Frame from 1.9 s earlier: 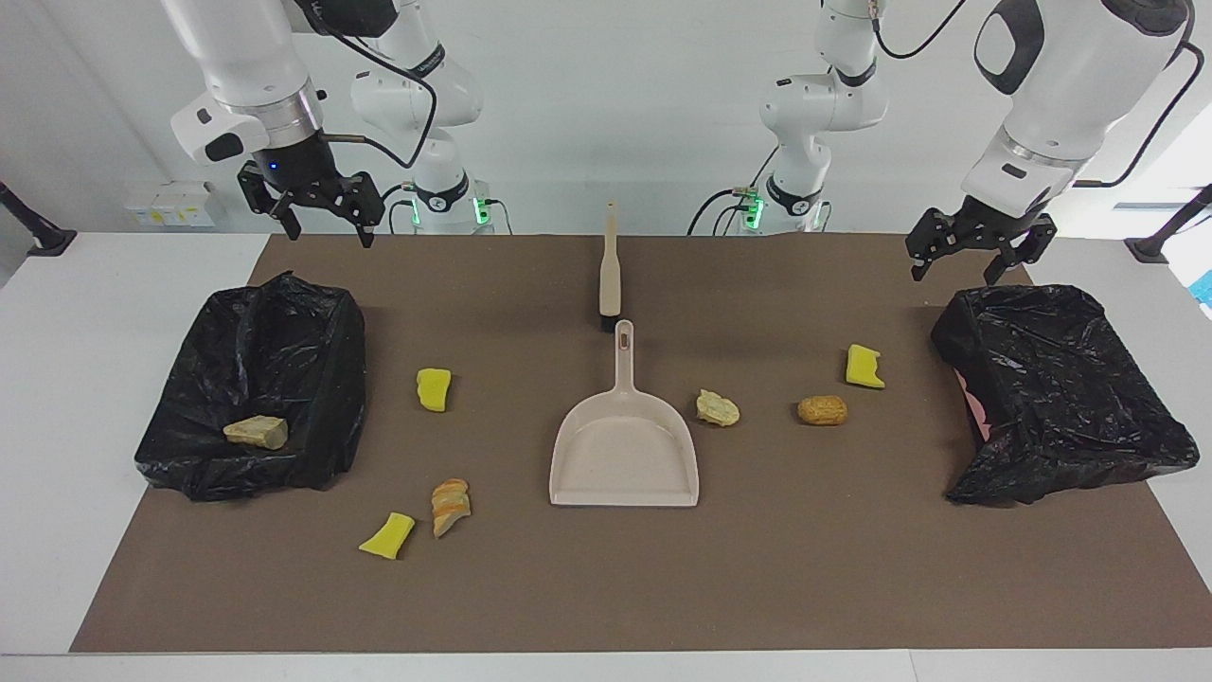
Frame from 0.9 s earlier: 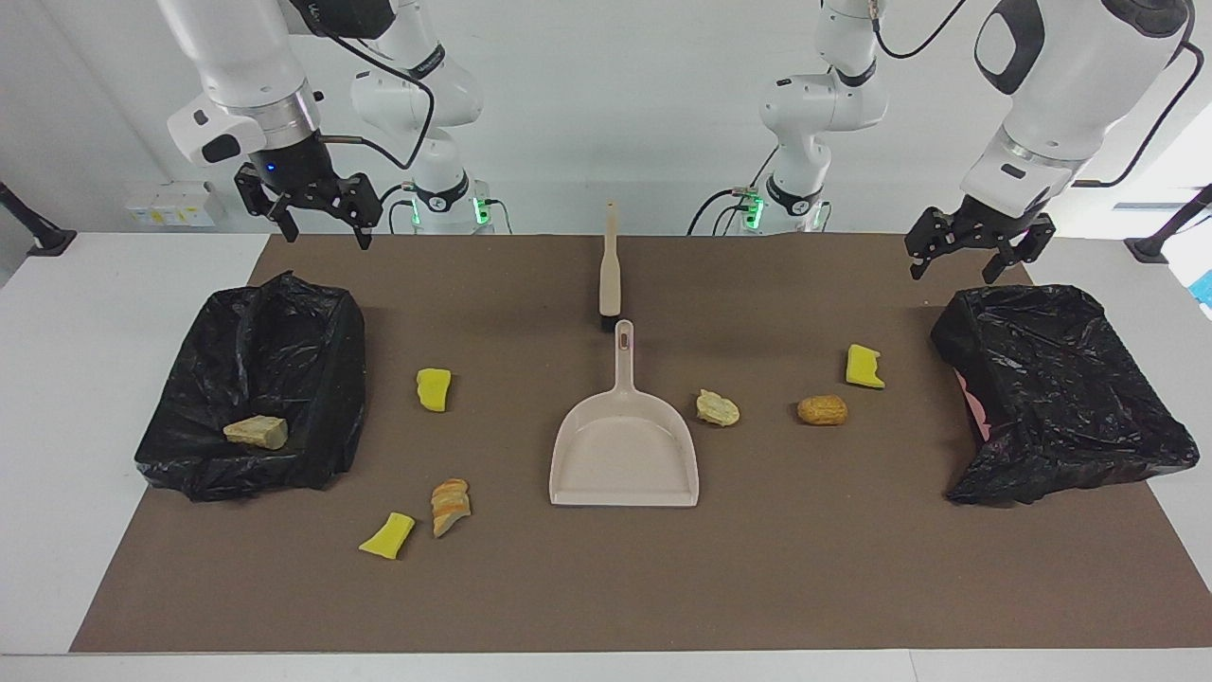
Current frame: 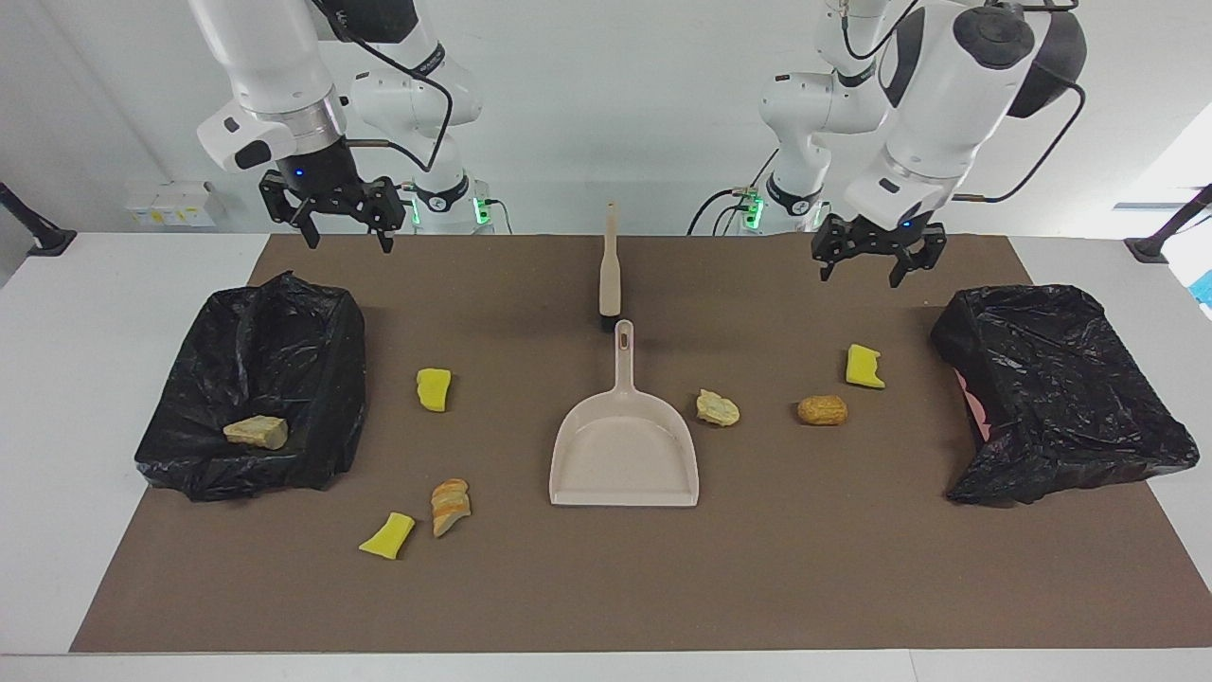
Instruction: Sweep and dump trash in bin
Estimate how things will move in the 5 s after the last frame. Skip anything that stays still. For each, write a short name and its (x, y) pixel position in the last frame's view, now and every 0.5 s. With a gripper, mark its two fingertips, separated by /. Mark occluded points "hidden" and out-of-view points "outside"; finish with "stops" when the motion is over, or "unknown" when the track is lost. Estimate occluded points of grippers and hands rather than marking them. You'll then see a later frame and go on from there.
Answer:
beige dustpan: (625, 436) (625, 436) (625, 436) (625, 436) (625, 436) (625, 436) (618, 437) (626, 455) (611, 467) (595, 450) (592, 429)
beige hand brush with black bristles: (610, 275) (610, 275) (610, 275) hidden hidden hidden hidden hidden (686, 290) (755, 309) (840, 325)
robot's left gripper: (823, 277)/(887, 282) (725, 243)/(784, 249) (661, 241)/(713, 247) (617, 230)/(662, 236) (596, 224)/(639, 231) (584, 237)/(625, 244) (584, 236)/(623, 242) (613, 247)/(625, 248) (657, 250)/(669, 249) (734, 277)/(747, 273) (815, 295)/(827, 289)
robot's right gripper: (320, 243)/(388, 248) (412, 282)/(476, 287) (512, 311)/(573, 318) (580, 347)/(634, 353) (610, 353)/(658, 356) (609, 355)/(639, 357) (613, 357)/(630, 359) (564, 382)/(581, 376) (528, 398)/(543, 388) (502, 405)/(512, 390) (500, 417)/(503, 401)

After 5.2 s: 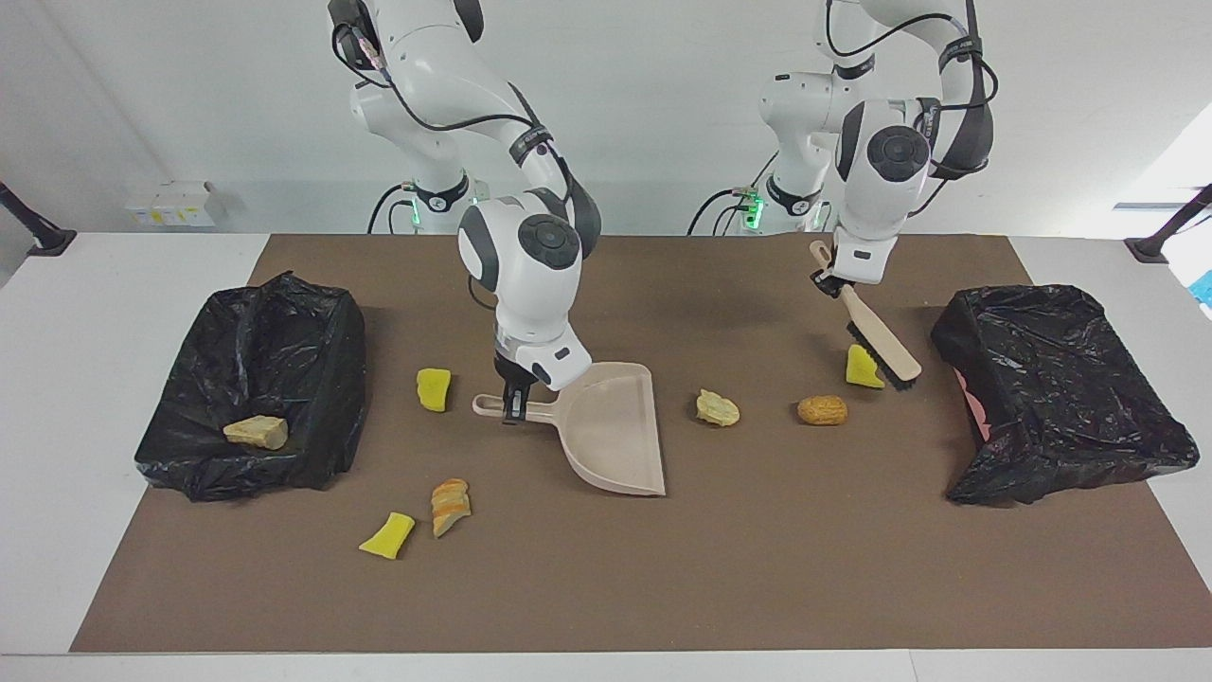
beige dustpan: (597, 424) (605, 421) (616, 421) (616, 422) (615, 423) (615, 424) (613, 427) (602, 436) (571, 450) (523, 434) (424, 386)
beige hand brush with black bristles: (871, 326) (869, 326) (788, 360) (757, 374) (771, 382) (752, 386) (690, 377) (688, 374) (714, 364) (681, 331) (655, 299)
pale bread chunk: (716, 407) (716, 407) (714, 407) (704, 414) (704, 416) (683, 413) (639, 407) (612, 410) (590, 425) (545, 407) (454, 358)
golden-brown bread roll: (822, 409) (822, 409) (768, 421) (739, 452) (737, 453) (699, 453) (628, 447) (592, 434) (562, 446) (512, 428) (415, 382)
yellow sponge piece: (864, 368) (864, 368) (781, 395) (743, 415) (745, 418) (719, 411) (651, 396) (606, 396) (581, 408) (531, 389) (436, 343)
robot's left gripper: (833, 295)/(845, 288) (823, 306)/(835, 301) (745, 330)/(758, 328) (746, 333)/(759, 331) (778, 349)/(791, 347) (706, 345)/(719, 345) (647, 324)/(660, 326) (696, 347)/(709, 347) (691, 319)/(704, 319) (646, 272)/(658, 271) (640, 262)/(652, 261)
robot's right gripper: (510, 422)/(511, 405) (534, 421)/(534, 406) (531, 425)/(531, 409) (528, 429)/(528, 413) (528, 429)/(528, 413) (528, 429)/(528, 413) (526, 430)/(526, 415) (518, 436)/(519, 420) (472, 444)/(477, 427) (378, 405)/(385, 387) (263, 349)/(272, 331)

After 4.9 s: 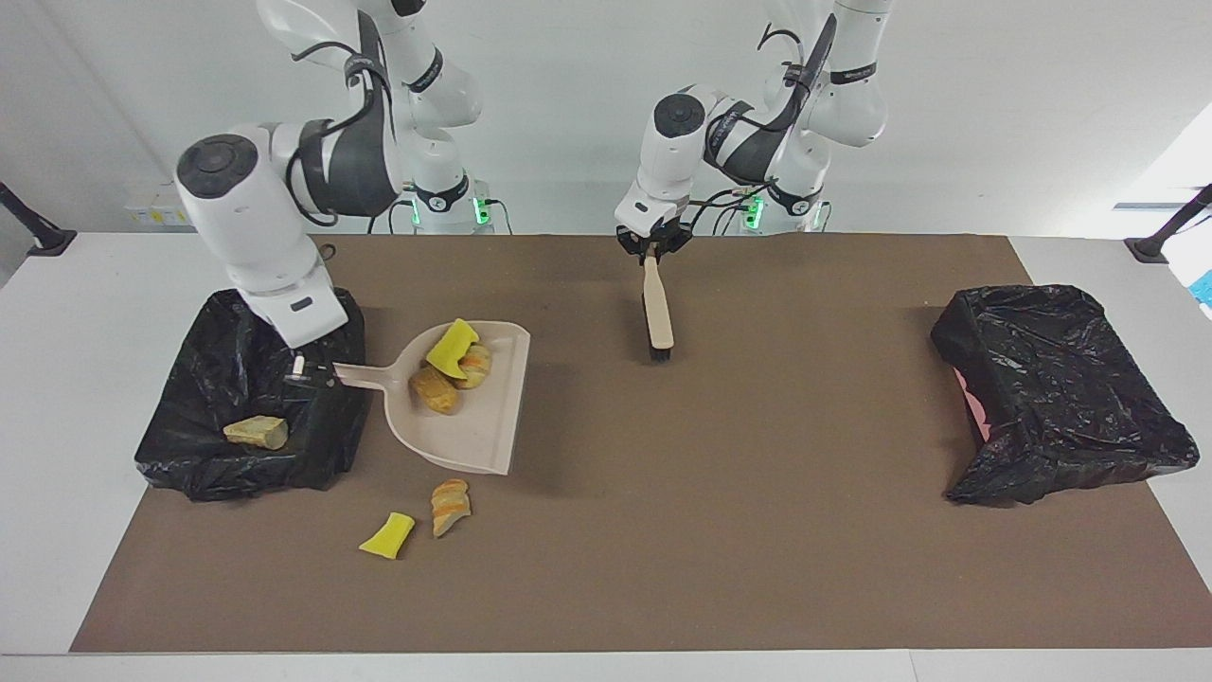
beige dustpan: (441, 392) (332, 352) (199, 333) (201, 330) (184, 328) (174, 312) (224, 332) (301, 362) (479, 464) (547, 491) (614, 490)
pale bread chunk: (470, 364) (368, 329) (248, 318) (269, 322) (299, 316) (299, 316) hidden hidden (299, 316) stops
golden-brown bread roll: (432, 388) (324, 350) (199, 328) (231, 337) (305, 345) (305, 346) (305, 347) hidden (305, 347) stops
yellow sponge piece: (453, 349) (347, 310) (231, 297) (257, 303) (322, 314) stops
robot's left gripper: (640, 262)/(651, 261) (636, 270)/(675, 266) (685, 312)/(731, 307) (764, 359)/(813, 359) (844, 352)/(899, 356) (874, 311)/(934, 317) (880, 300)/(941, 305) (893, 296)/(956, 301) stops
robot's right gripper: (278, 354)/(287, 337) (163, 324)/(173, 308) (81, 301)/(92, 286) (87, 290)/(95, 274) (77, 278)/(85, 262) (47, 243)/(58, 227) (131, 277)/(143, 263) (281, 324)/(298, 314) (429, 381)/(449, 373) (561, 399)/(581, 397) (635, 387)/(654, 387)

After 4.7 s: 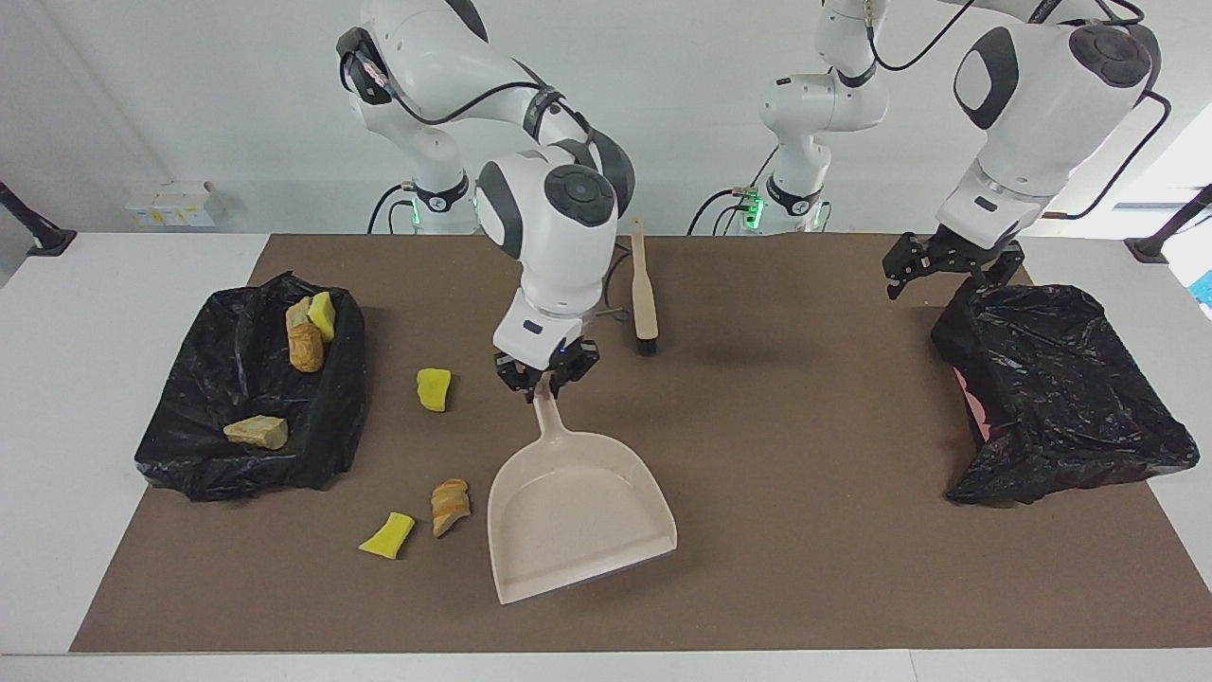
beige dustpan: (576, 498) (637, 484) (653, 481) (654, 481) (655, 479) (655, 479) (655, 479) (655, 479) (655, 479) (686, 493) (729, 503)
beige hand brush with black bristles: (642, 294) hidden hidden hidden (642, 294) (642, 294) (642, 294) (642, 294) (642, 294) (603, 286) (516, 288)
robot's left gripper: (894, 295)/(957, 300) (893, 295)/(956, 300) (892, 296)/(955, 301) (873, 313)/(937, 321) (808, 359)/(869, 368) (720, 392)/(777, 399) (659, 386)/(714, 392) (628, 390)/(681, 394) (637, 397)/(669, 398) (660, 406)/(678, 406) (742, 410)/(761, 414)
robot's right gripper: (600, 396)/(619, 396) (638, 390)/(656, 391) (642, 393)/(660, 394) (647, 378)/(677, 379) (630, 300)/(669, 300) (617, 255)/(658, 254) (617, 244)/(660, 242) (618, 244)/(659, 241) (632, 246)/(645, 246) (615, 234)/(628, 235) (540, 233)/(552, 237)

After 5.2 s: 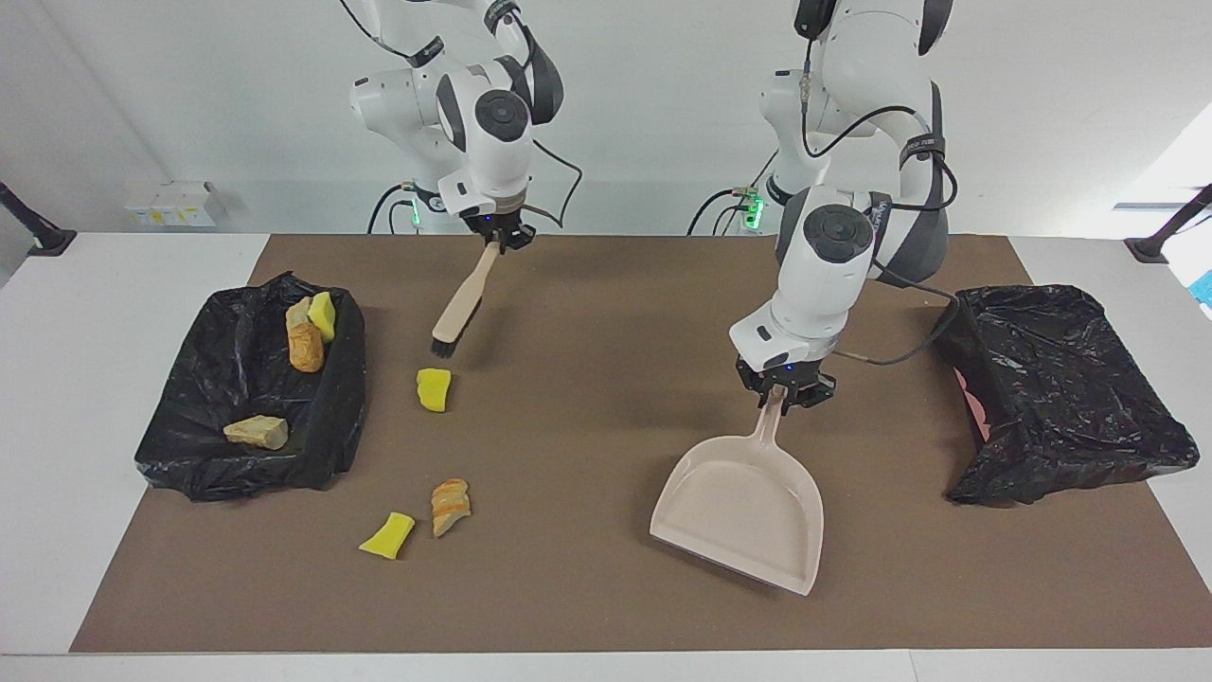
beige dustpan: (742, 500) (733, 469) (723, 429) (693, 404) (669, 391) (661, 388) (659, 394) (659, 396) (659, 402) stops
beige hand brush with black bristles: (468, 297) (411, 319) (407, 340) (448, 357) (514, 354) (563, 336) (593, 345) (545, 382) (447, 447) (359, 487) (334, 503)
yellow sponge piece: (434, 388) (434, 388) (434, 388) (469, 399) (538, 396) (597, 374) (634, 379) (634, 381) (634, 386) stops
robot's left gripper: (763, 405)/(781, 411) (791, 399)/(806, 412) (794, 378)/(801, 394) (748, 359)/(754, 373) (731, 354)/(736, 368) stops
robot's right gripper: (492, 245)/(504, 250) (417, 262)/(430, 267) (428, 290)/(441, 294) (480, 303)/(494, 305) (547, 282)/(561, 281) (579, 278)/(592, 275) (560, 296)/(573, 293) (479, 355)/(495, 355) (384, 400)/(401, 401) (333, 422)/(350, 423) (380, 426)/(396, 424)

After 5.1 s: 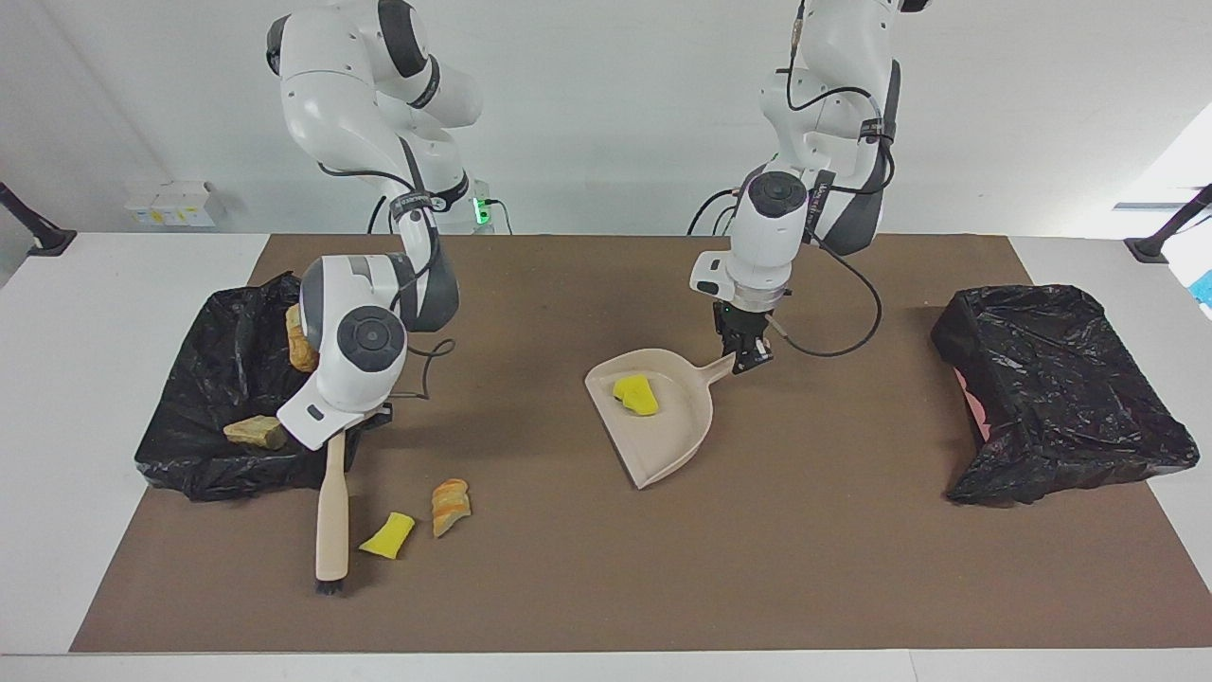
beige dustpan: (659, 407) (657, 406) (651, 398) (651, 398) (670, 411) (711, 432) (701, 422) (664, 394) (661, 394) (664, 396) (692, 413)
beige hand brush with black bristles: (333, 504) (478, 472) (600, 402) (609, 400) (598, 385) (586, 358) (566, 382) (594, 421) (619, 402) (617, 392) (609, 360)
yellow sponge piece: (634, 394) (634, 393) (667, 383) (670, 390) (687, 404) (730, 423) (718, 415) (679, 392) (676, 390) (678, 389) (708, 404)
yellow sponge piece: (388, 536) (510, 485) (638, 411) (643, 408) (629, 438) (650, 462) (642, 456) (612, 429) (637, 405) (642, 400) (672, 422)
striped croissant piece: (451, 506) (521, 463) (633, 385) (634, 383) (650, 400) (690, 416) (682, 407) (645, 381) (642, 376) (645, 372) (673, 389)
robot's left gripper: (726, 358)/(737, 370) (722, 350)/(732, 362) (718, 345)/(728, 357) (719, 349)/(729, 361) (768, 377)/(780, 389) (785, 378)/(796, 391) (758, 369)/(765, 383) (735, 360)/(741, 374) (732, 358)/(738, 372) (738, 360)/(744, 374) (766, 373)/(774, 387)
robot's right gripper: (398, 423)/(414, 422) (499, 389)/(513, 385) (561, 350)/(574, 344) (579, 342)/(592, 337) (575, 291)/(590, 290) (565, 297)/(579, 294) (528, 351)/(542, 346) (551, 370)/(564, 364) (583, 334)/(596, 329) (577, 329)/(591, 324) (582, 294)/(597, 292)

